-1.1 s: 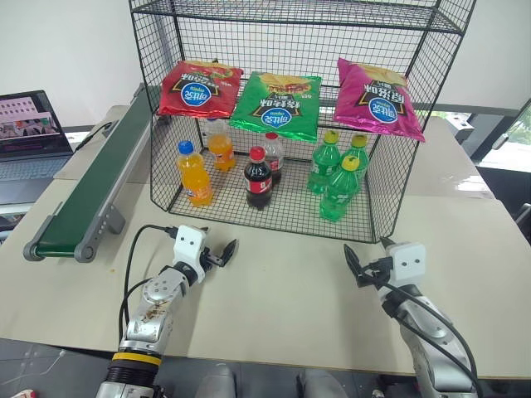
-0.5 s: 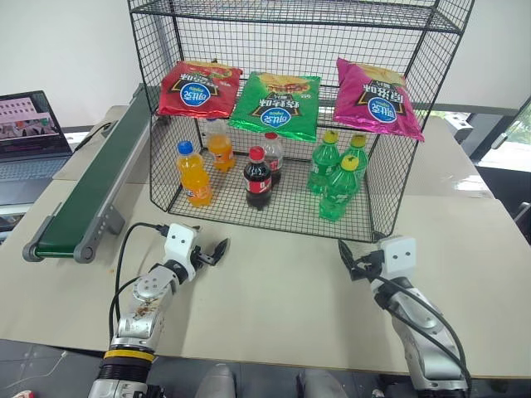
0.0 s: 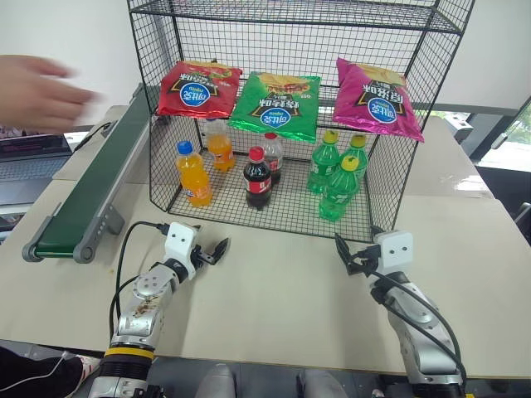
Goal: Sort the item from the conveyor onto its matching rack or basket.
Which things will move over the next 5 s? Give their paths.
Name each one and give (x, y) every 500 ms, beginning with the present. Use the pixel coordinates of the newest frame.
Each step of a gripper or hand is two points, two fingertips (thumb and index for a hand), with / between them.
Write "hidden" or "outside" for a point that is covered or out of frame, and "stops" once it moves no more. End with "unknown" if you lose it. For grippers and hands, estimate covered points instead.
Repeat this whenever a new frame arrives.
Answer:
red chip bag: (200, 89) (165, 83) (91, 82) (132, 104) (114, 125) (97, 147) (77, 179) (57, 212) (49, 227) (90, 161) (130, 95)
left gripper: (199, 226)/(229, 237) (200, 223)/(229, 234) (198, 220)/(227, 233) (180, 222)/(207, 234) (109, 233)/(124, 244) (30, 247)/(41, 273) (27, 246)/(40, 274) (23, 246)/(39, 275) (29, 233)/(43, 260) (76, 161)/(85, 179) (123, 89)/(128, 99)
right gripper: (335, 233)/(372, 226) (335, 229)/(371, 222) (335, 229)/(372, 223) (328, 231)/(362, 221) (291, 233)/(315, 205) (253, 241)/(263, 198) (250, 248)/(255, 199) (247, 255)/(248, 200) (247, 255)/(246, 197) (249, 231)/(258, 177) (250, 206)/(270, 156)
human hand: (73, 72)/(100, 97) (141, 72)/(155, 87) (69, 67)/(83, 80) (117, 102)/(125, 117) outside outside outside outside outside outside outside

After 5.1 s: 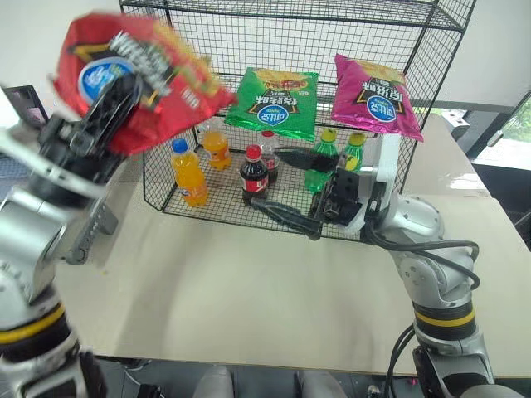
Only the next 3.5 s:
red chip bag: (138, 82) (171, 57) (183, 55) (190, 65) (188, 87) (196, 82) stops
left gripper: (133, 75)/(137, 83) (178, 54)/(181, 61) (204, 55)/(207, 61) (192, 43)/(195, 49) (174, 76)/(177, 82) (187, 75)/(191, 82) (186, 67)/(189, 86) (171, 155)/(195, 167)
right gripper: (251, 201)/(273, 152) (261, 176)/(292, 130) (266, 165)/(303, 121) (265, 165)/(302, 121) (267, 161)/(304, 116) (267, 155)/(306, 113) (267, 157)/(307, 117) (288, 201)/(323, 172)

